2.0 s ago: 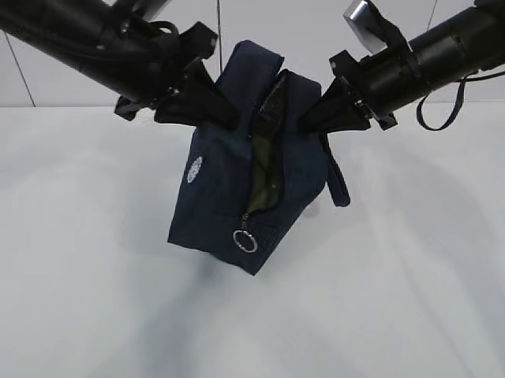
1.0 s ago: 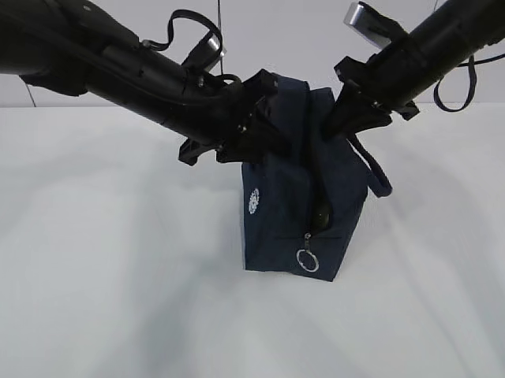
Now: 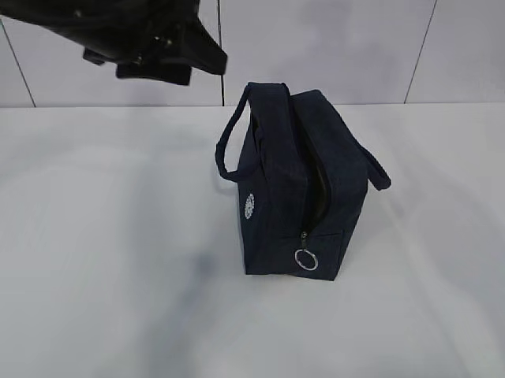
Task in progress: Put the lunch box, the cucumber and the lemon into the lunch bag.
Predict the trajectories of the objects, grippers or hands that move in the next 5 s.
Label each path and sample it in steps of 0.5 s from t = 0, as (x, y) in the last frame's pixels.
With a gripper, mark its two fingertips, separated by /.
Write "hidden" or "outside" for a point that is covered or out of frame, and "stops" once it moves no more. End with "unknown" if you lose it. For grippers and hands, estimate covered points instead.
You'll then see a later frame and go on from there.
robot's left gripper: (200, 76)/(229, 66) outside outside (91, 74)/(117, 97) (23, 171)/(43, 204) (24, 164)/(44, 195) (27, 160)/(46, 189) (27, 153)/(47, 180) (27, 148)/(47, 175) (26, 136)/(46, 161) (25, 131)/(46, 156)
robot's right gripper: outside outside outside outside outside (451, 311)/(465, 289) (370, 300)/(389, 274) (341, 304)/(354, 271) (321, 285)/(329, 255) (310, 291)/(318, 268) (305, 289)/(313, 270)

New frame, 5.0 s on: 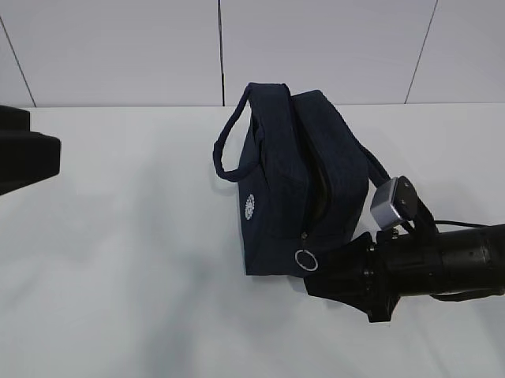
navy lunch bag: (298, 181) (298, 181) (298, 181) (295, 183) (293, 184) (293, 184) (293, 184) (290, 188) (287, 197) stops
robot's left gripper: (25, 131)/(46, 156) (25, 129)/(46, 154) (25, 129)/(46, 153) (25, 128)/(46, 153) (24, 128)/(46, 152) (24, 128)/(46, 152) (25, 128)/(45, 151) (25, 128)/(45, 151) (25, 128)/(45, 151) (44, 142)/(64, 165) (129, 192)/(153, 206)
robot's right gripper: (305, 289)/(313, 270) (301, 283)/(307, 268) (300, 270)/(307, 256) (285, 282)/(292, 268) (280, 284)/(285, 274) (282, 279)/(282, 278) (273, 272)/(273, 272) (275, 262)/(275, 262) (279, 238)/(279, 238) (284, 196)/(284, 196) (284, 185)/(284, 184)

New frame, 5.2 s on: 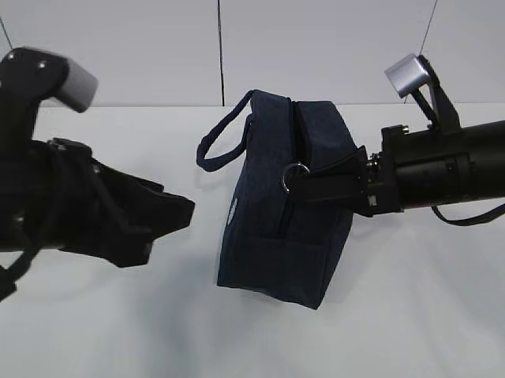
navy lunch bag: (285, 200) (285, 200) (285, 200) (286, 199) (287, 199) (288, 203) (288, 211) (287, 217) (286, 220) (285, 223) (283, 223)
robot's left gripper: (164, 200)/(188, 215) (215, 184)/(250, 210) (241, 196)/(271, 221) (265, 214)/(267, 216) (264, 215)/(264, 215) (262, 227)/(263, 227) (260, 245)/(260, 245) (257, 262)/(257, 262) (255, 269)/(255, 269) (252, 270)/(257, 275) (226, 241)/(258, 262)
robot's right gripper: (286, 191)/(287, 191) (288, 193)/(288, 193) (288, 193)/(288, 193) (285, 189)/(286, 188) (281, 163)/(282, 163) (288, 115)/(288, 114) (299, 87)/(299, 87) (300, 79)/(300, 79) (292, 98)/(293, 98) (286, 98)/(286, 98) (280, 99)/(281, 99)

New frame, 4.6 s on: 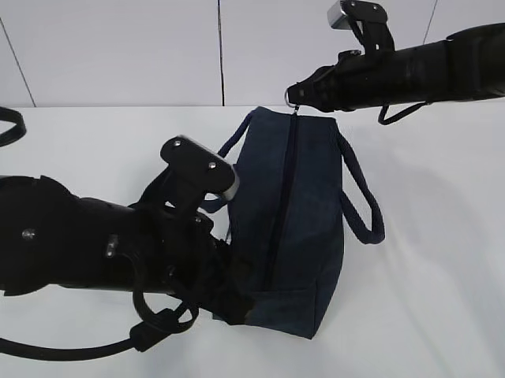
navy lunch bag: (285, 223) (282, 223) (282, 223) (282, 223) (281, 223) (277, 223) (274, 223) (259, 213) (251, 193) (243, 178) (245, 169)
robot's left gripper: (249, 270)/(259, 279) (215, 230)/(248, 249) (153, 115)/(184, 120) (205, 104)/(235, 104) (220, 145)/(248, 147) (233, 152)/(262, 152) (253, 157)/(253, 157) (242, 152)/(242, 152) (249, 125)/(249, 125) (263, 103)/(263, 103) (252, 84)/(252, 84)
robot's right gripper: (286, 98)/(286, 98) (280, 99)/(281, 99) (279, 99)/(279, 99) (276, 99)/(276, 99) (276, 100)/(276, 100) (275, 100)/(276, 100) (276, 99)/(276, 99) (290, 89)/(291, 89) (292, 85)/(292, 85) (294, 84)/(294, 84) (288, 82)/(288, 82)

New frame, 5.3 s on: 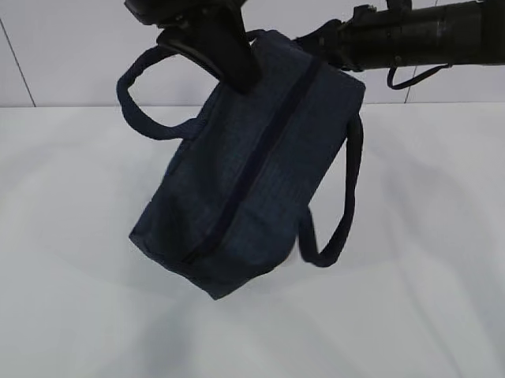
navy lunch bag: (249, 165) (258, 180) (278, 178) (267, 174) (260, 172) stops
robot's left gripper: (254, 82)/(254, 82) (260, 88)/(260, 88) (295, 88)/(295, 88) (255, 107)/(260, 104) (210, 91)/(238, 82) outside outside outside stops
robot's right gripper: (282, 55)/(287, 56) outside outside outside outside outside stops

